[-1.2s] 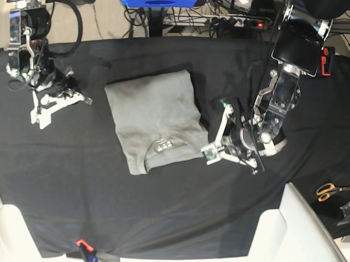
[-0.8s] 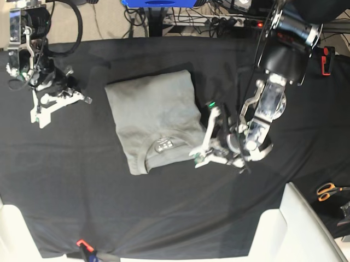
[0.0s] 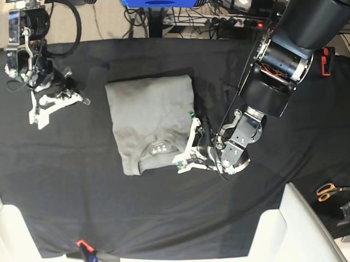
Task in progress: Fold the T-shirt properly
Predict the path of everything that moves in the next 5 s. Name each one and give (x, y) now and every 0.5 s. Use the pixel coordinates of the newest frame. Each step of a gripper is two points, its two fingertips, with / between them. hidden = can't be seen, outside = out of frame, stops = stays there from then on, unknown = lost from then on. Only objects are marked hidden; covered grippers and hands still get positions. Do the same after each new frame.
robot's left gripper: (188, 139)/(188, 139) (184, 149)/(184, 149) (202, 157)/(202, 157) (180, 123)/(180, 123) (179, 89)/(179, 89) (183, 101)/(183, 101) (189, 128)/(189, 128) (181, 143)/(181, 143) (182, 144)/(182, 144) (177, 144)/(177, 144) (176, 144)/(176, 144)
robot's right gripper: (73, 104)/(73, 104) (73, 107)/(73, 107) (75, 110)/(74, 109) (87, 99)/(87, 98) (75, 88)/(75, 88) (76, 87)/(76, 87) (76, 92)/(75, 92) (123, 82)/(123, 82) (163, 78)/(163, 78) (182, 85)/(181, 85) (183, 96)/(183, 96)

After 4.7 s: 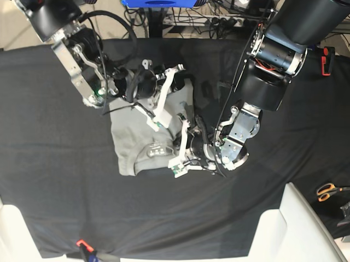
robot's left gripper: (176, 144)/(176, 144) (176, 144)/(176, 144) (179, 145)/(179, 145) (176, 178)/(176, 178) (154, 95)/(154, 95) (174, 80)/(174, 80) (185, 100)/(185, 100) (177, 88)/(177, 88) (235, 102)/(235, 102) (260, 48)/(260, 48) (254, 34)/(254, 34)
robot's right gripper: (182, 88)/(182, 88) (177, 99)/(177, 99) (189, 109)/(189, 109) (147, 107)/(147, 107) (84, 105)/(84, 105) (83, 103)/(82, 103) (84, 102)/(84, 102) (94, 104)/(94, 104) (132, 105)/(132, 106) (128, 99)/(128, 99) (124, 83)/(124, 83)

